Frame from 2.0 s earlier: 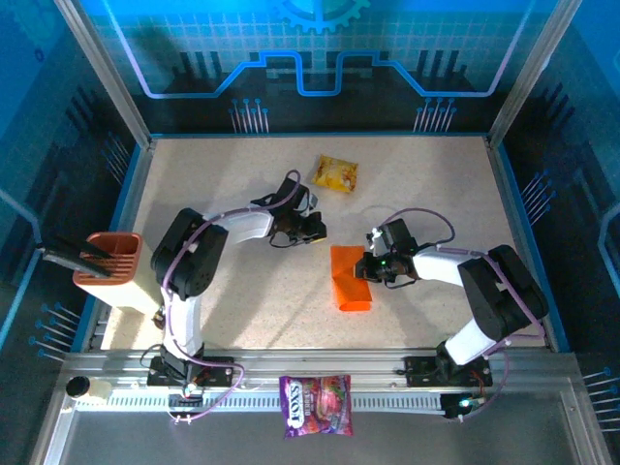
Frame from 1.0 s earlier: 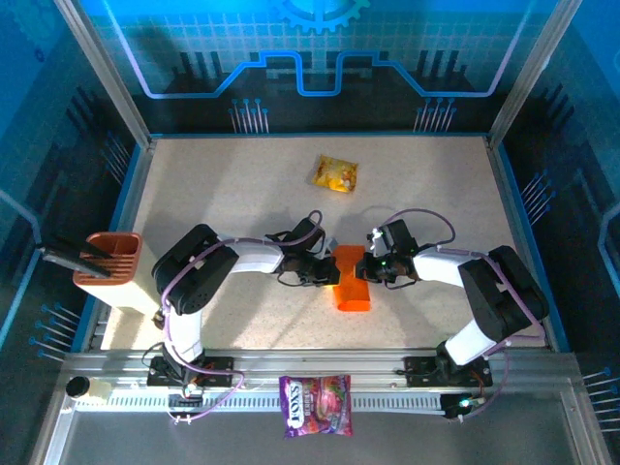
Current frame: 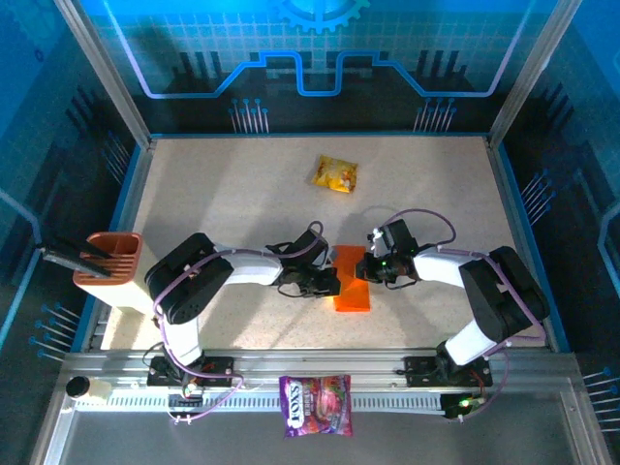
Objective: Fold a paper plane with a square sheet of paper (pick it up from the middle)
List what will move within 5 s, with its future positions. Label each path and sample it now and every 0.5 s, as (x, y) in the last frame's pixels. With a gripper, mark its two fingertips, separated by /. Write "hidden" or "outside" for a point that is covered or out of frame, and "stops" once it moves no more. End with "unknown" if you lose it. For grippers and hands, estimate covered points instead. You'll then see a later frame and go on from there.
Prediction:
robot's left gripper: (338, 295)/(338, 295) (338, 292)/(338, 292) (339, 305)/(339, 305) (331, 312)/(331, 312) (346, 302)/(346, 302) (330, 315)/(330, 315) (344, 279)/(344, 279) (339, 286)/(340, 286) (341, 264)/(341, 264) (345, 265)/(345, 265) (340, 248)/(340, 248)

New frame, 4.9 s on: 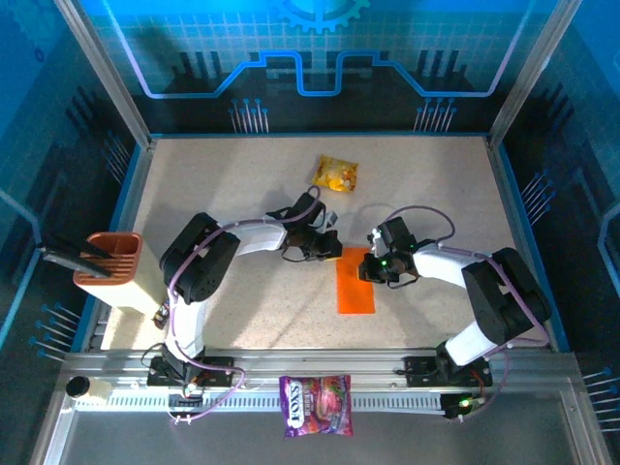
orange folded paper: (355, 281) (355, 281) (355, 281) (355, 281) (354, 281) (354, 281) (354, 281) (354, 280) (353, 280) (353, 280) (352, 267)
robot's left gripper: (340, 256)/(341, 256) (344, 241)/(344, 241) (340, 252)/(341, 252) (351, 248)/(352, 248) (347, 242)/(348, 242) (350, 250)/(350, 250) (346, 255)/(346, 255) (346, 255)/(346, 254) (346, 254)/(346, 254) (345, 254)/(346, 254) (322, 225)/(345, 223)
robot's right gripper: (360, 276)/(361, 276) (358, 272)/(359, 272) (355, 258)/(361, 259) (367, 272)/(379, 277) (367, 284)/(380, 291) (364, 287)/(378, 296) (362, 295)/(374, 303) (362, 283)/(368, 288) (364, 276)/(367, 279) (363, 278)/(365, 279) (362, 267)/(363, 267)

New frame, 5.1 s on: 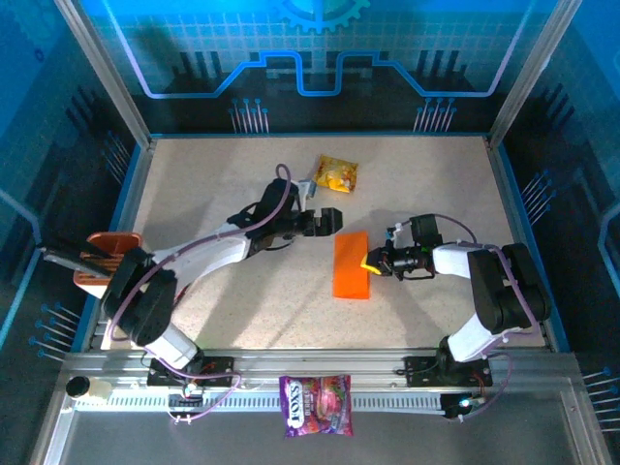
robot's left gripper: (313, 221)/(340, 220) (321, 241)/(340, 245) (352, 283)/(368, 306) (356, 270)/(368, 292) (355, 274)/(360, 283) (354, 277)/(358, 283) (356, 279)/(356, 280) (361, 276)/(362, 277) (366, 277)/(366, 277) (364, 278)/(366, 278) (357, 279)/(362, 281)
robot's right gripper: (362, 264)/(362, 265) (359, 258)/(359, 258) (360, 260)/(360, 260) (360, 260)/(361, 260) (360, 260)/(361, 260) (360, 260)/(361, 261) (373, 249)/(380, 256) (394, 255)/(400, 260) (382, 274)/(383, 275) (373, 288)/(373, 288) (372, 287)/(373, 287)

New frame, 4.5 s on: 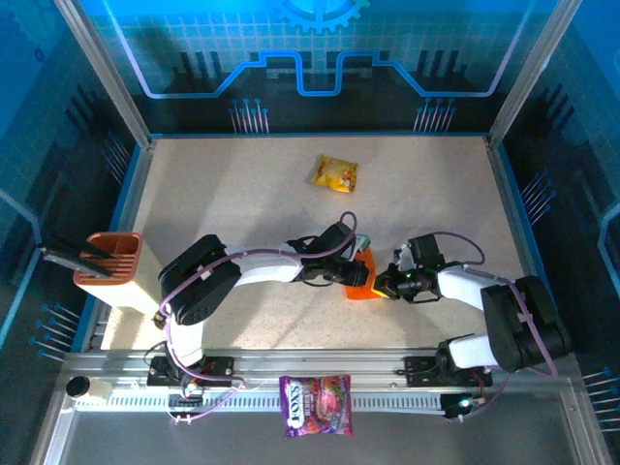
robot's left gripper: (364, 278)/(366, 278) (357, 279)/(362, 281) (358, 273)/(360, 274) (352, 272)/(353, 273) stops

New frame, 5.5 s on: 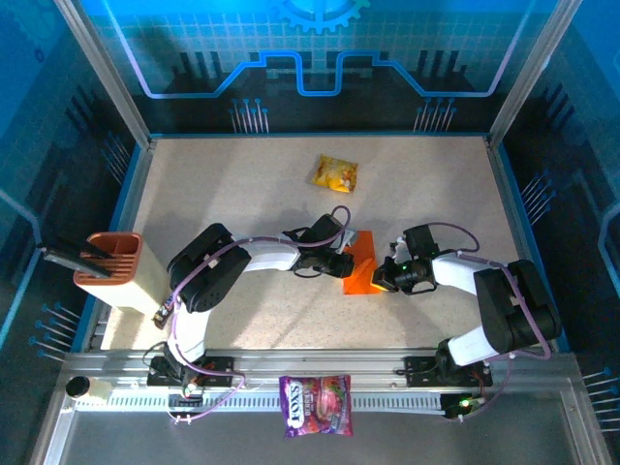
robot's left gripper: (350, 270)/(350, 270) (350, 270)/(350, 270) (350, 270)/(350, 270) (350, 271)/(350, 271) (349, 270)/(350, 271) (349, 270)/(349, 271) (349, 270)/(349, 271) (348, 270)/(350, 271) (339, 261)/(349, 263) (356, 270)/(357, 270) (359, 282)/(361, 282)
robot's right gripper: (373, 283)/(373, 283) (365, 265)/(366, 265) (362, 263)/(362, 263) (365, 266)/(366, 266) (371, 262)/(371, 262) (380, 253)/(380, 253) (361, 266)/(362, 266) stops

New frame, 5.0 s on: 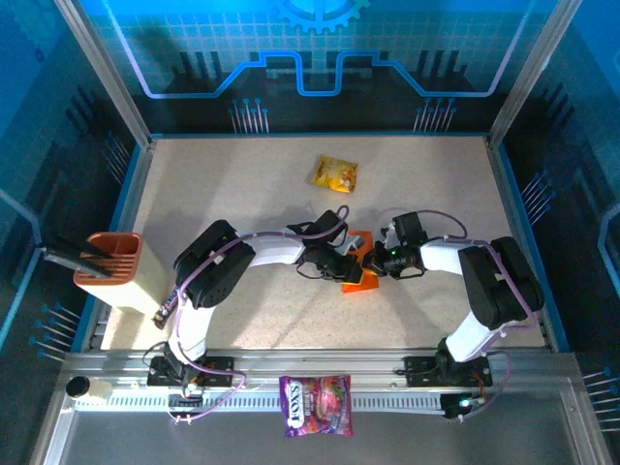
robot's left gripper: (359, 282)/(361, 282) (355, 287)/(356, 287) (350, 291)/(351, 291) (337, 295)/(338, 295) (355, 279)/(356, 279) (348, 286)/(348, 286) (348, 285)/(348, 285) (347, 286)/(347, 286) (347, 286)/(347, 286) (362, 277)/(362, 277) (353, 286)/(353, 286)

